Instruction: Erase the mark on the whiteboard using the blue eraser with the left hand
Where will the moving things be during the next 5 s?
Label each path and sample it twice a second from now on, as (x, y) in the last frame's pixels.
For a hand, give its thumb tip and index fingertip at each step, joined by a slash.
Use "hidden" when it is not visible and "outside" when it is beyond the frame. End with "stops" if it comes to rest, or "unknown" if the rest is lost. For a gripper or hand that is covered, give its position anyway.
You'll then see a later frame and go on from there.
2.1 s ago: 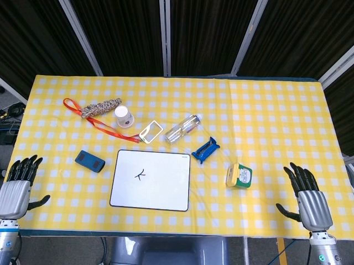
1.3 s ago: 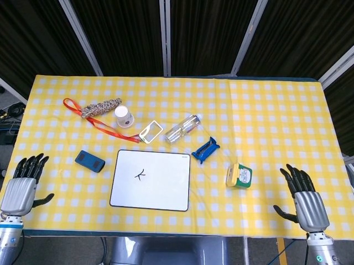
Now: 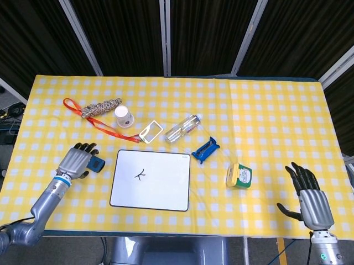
blue eraser: (90, 161) (90, 161) (91, 159) (102, 156) (134, 170) (155, 182) (149, 181) (134, 175) (145, 179) (159, 183) (150, 174)
left hand: (88, 172)/(98, 152) (90, 172)/(99, 153) (93, 168)/(98, 150) (104, 165)/(109, 148) (135, 178)/(141, 162) (156, 190)/(163, 174) (150, 189)/(157, 173) (134, 183)/(141, 166) (144, 187)/(152, 170) (159, 191)/(167, 175) (150, 182)/(157, 166)

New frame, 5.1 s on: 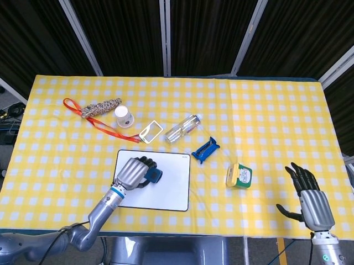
blue eraser: (149, 173) (134, 168) (145, 176) (157, 181) (156, 179) (153, 173) (153, 171) (162, 177) (155, 175) (131, 165) (101, 154)
left hand: (149, 181)/(156, 165) (134, 176)/(141, 160) (146, 183)/(153, 167) (157, 189)/(164, 173) (157, 186)/(164, 170) (154, 181)/(161, 165) (154, 179)/(159, 163) (163, 185)/(169, 169) (156, 183)/(162, 167) (133, 173)/(137, 157) (104, 162)/(107, 146)
right hand: (277, 205)/(285, 167) (276, 205)/(285, 168) (277, 205)/(285, 167) (277, 205)/(286, 167) (276, 206)/(284, 167) (274, 207)/(282, 169) (273, 207)/(281, 169) (274, 207)/(282, 169) (273, 207)/(281, 169) (272, 208)/(279, 170) (272, 209)/(278, 171)

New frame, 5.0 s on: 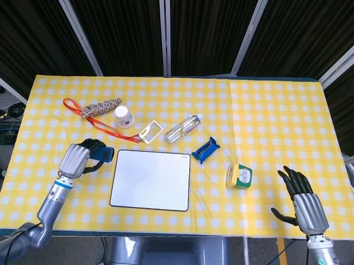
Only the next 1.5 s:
blue eraser: (100, 153) (91, 164) (90, 171) (90, 172)
left hand: (102, 162)/(105, 145) (95, 172)/(97, 156) (91, 183)/(94, 151) (74, 189)/(68, 153)

